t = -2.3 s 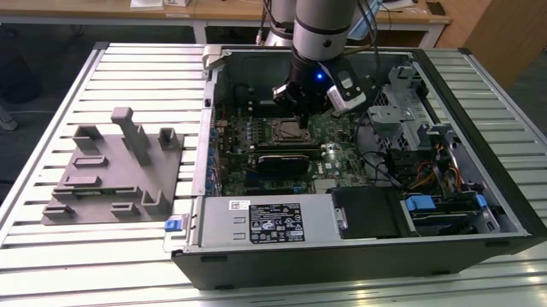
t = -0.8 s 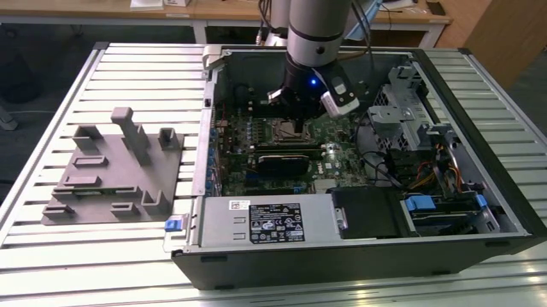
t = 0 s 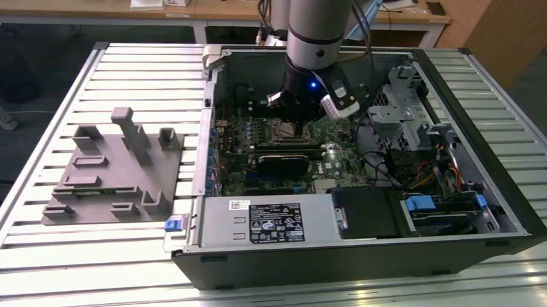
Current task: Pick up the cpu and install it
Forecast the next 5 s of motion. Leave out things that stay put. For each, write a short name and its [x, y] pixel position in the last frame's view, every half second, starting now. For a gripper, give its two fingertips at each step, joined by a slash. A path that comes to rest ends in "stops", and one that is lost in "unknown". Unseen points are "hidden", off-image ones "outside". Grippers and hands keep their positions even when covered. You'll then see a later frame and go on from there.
gripper: [297, 136]/[297, 136] [296, 137]/[296, 137] [291, 138]/[291, 138] [288, 138]/[288, 138] [287, 138]/[287, 138] [286, 139]/[285, 139] [284, 142]/[283, 142] [283, 145]/[283, 145] stops

